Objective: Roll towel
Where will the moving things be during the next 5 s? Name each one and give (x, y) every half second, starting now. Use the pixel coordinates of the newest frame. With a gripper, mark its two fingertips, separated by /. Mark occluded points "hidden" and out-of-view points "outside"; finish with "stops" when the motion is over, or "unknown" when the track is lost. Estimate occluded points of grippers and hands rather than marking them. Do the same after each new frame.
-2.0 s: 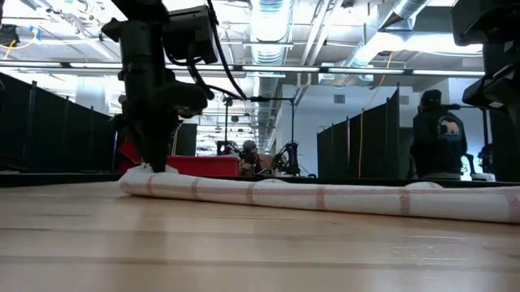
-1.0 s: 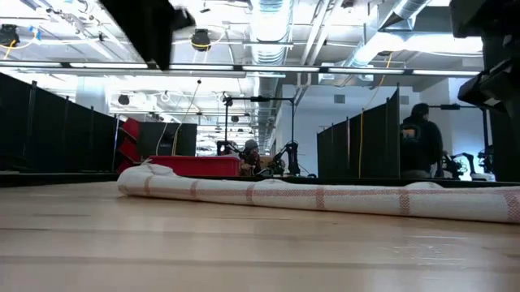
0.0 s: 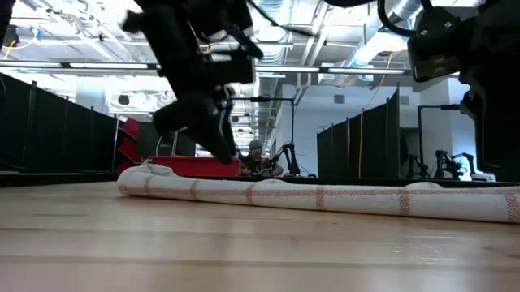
white towel with red stripes: (333, 196) (333, 196) (323, 197) (284, 199) (271, 199) stops
robot's left gripper: (233, 156)/(229, 162) (221, 180)/(217, 183) (190, 201)/(188, 203) (137, 206)/(134, 209) (154, 152)/(155, 153) (146, 74)/(134, 71) (98, 131)/(78, 139) (104, 162)/(72, 172) (100, 178)/(67, 194) (99, 195)/(76, 210) (79, 200)/(78, 200)
robot's right gripper: (493, 162)/(487, 167) outside/(511, 213) outside/(508, 210) outside/(518, 211) outside/(501, 174) (518, 135)/(474, 139) outside/(489, 140) outside/(478, 144) outside outside outside

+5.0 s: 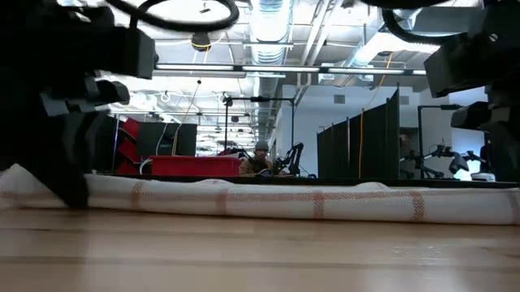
white towel with red stripes: (272, 200) (268, 154) (277, 153) (287, 175) (300, 185) (305, 188) (310, 190) (317, 191) (325, 191) stops
robot's left gripper: (79, 200)/(78, 200) (81, 102)/(81, 102) (95, 127)/(95, 127) (126, 165)/(126, 165) (144, 182)/(143, 182) (166, 141)/(161, 139) (162, 162)/(153, 162) (148, 188)/(143, 191) (162, 177)/(157, 179) (173, 175)/(173, 175) (172, 176)/(172, 176)
robot's right gripper: outside outside (518, 114)/(518, 115) (491, 169)/(491, 169) (502, 187)/(500, 188) (505, 139)/(493, 153) outside/(509, 186) outside outside outside (386, 128)/(386, 140)

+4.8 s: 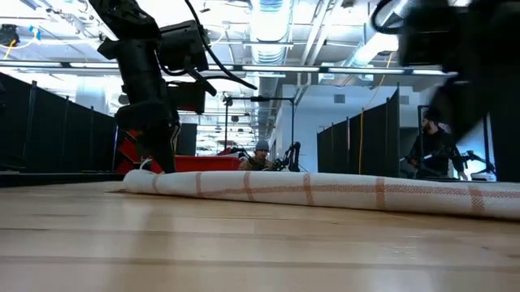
white towel with red stripes: (327, 191) (328, 191) (330, 191) (337, 190) (347, 190) (354, 190) (356, 191) stops
robot's left gripper: (173, 175)/(173, 175) (172, 175)/(172, 175) (173, 175)/(173, 175) (202, 154)/(202, 154) (219, 159)/(219, 159) (236, 168)/(236, 168) (242, 142)/(244, 140) (222, 137)/(222, 135) (252, 126)/(255, 125) (270, 164)/(274, 163) (266, 184)/(270, 183)
robot's right gripper: (465, 124)/(451, 142) (379, 164)/(380, 172) (382, 197)/(382, 201) (398, 202)/(396, 206) (416, 206)/(411, 209) (418, 206)/(412, 210) (419, 206)/(413, 210) (454, 128)/(444, 145) (469, 155)/(459, 173) (471, 153)/(461, 175) (504, 160)/(488, 183)

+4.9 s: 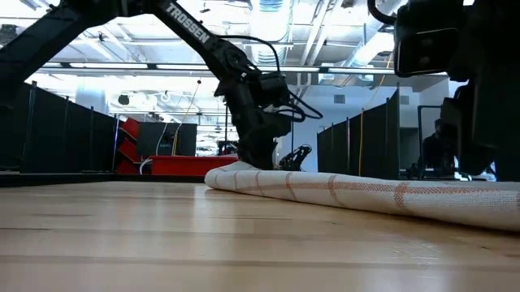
white towel with red stripes: (357, 192) (360, 193) (362, 194) (362, 194) (366, 195) (366, 195) (365, 195) (364, 195) (366, 194) (372, 191) (374, 193)
robot's left gripper: (268, 184)/(271, 184) (262, 185)/(265, 184) (271, 170)/(274, 167) (282, 171)/(284, 169) (281, 172)/(283, 169) (285, 174)/(288, 171) (279, 195)/(282, 194) (276, 201)/(279, 201) stops
robot's right gripper: (483, 146)/(470, 170) outside outside outside outside outside outside outside outside outside outside

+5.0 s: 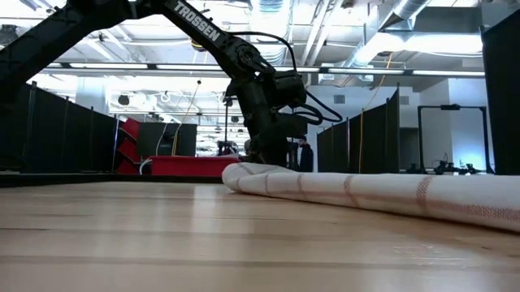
white towel with red stripes: (374, 193) (373, 194) (372, 194) (370, 194) (357, 195) (330, 196) (303, 197) (287, 196) (277, 195) (264, 195) (262, 195)
robot's left gripper: (275, 202)/(278, 201) (278, 196)/(280, 195) (264, 171)/(264, 169) (275, 158)/(267, 155) (254, 194)/(251, 192) (213, 201)/(209, 198) (134, 176)/(127, 171) (100, 178)/(87, 171) (105, 198)/(93, 197) (34, 204)/(9, 199) (59, 154)/(33, 145)
robot's right gripper: outside outside outside outside outside outside outside outside (507, 222)/(488, 221) (487, 212)/(471, 210) (486, 115)/(472, 126)

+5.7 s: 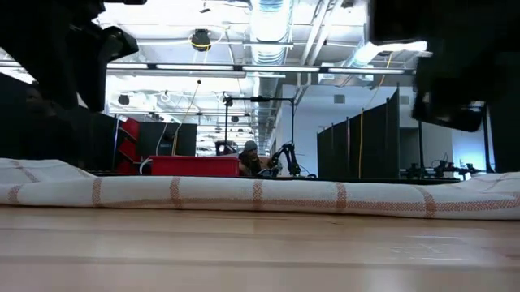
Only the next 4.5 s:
white towel with red stripes: (260, 195) (260, 195) (260, 195) (260, 195) (260, 195) (260, 196) (260, 190) (260, 173) (261, 154) (262, 154)
robot's left gripper: (99, 109)/(77, 105) (97, 108)/(72, 103) (54, 108)/(17, 94) (58, 160)/(20, 160) (71, 177)/(40, 183) (60, 199)/(28, 208) (44, 203)/(44, 203) outside (57, 116)/(57, 116) (86, 146)/(86, 146)
robot's right gripper: (437, 84)/(430, 112) (371, 73)/(370, 118) (431, 85)/(405, 105) (468, 163)/(436, 167) (479, 223)/(444, 213) (476, 224)/(444, 214) (477, 221)/(476, 221) outside (515, 133)/(514, 134) (451, 116)/(450, 117)

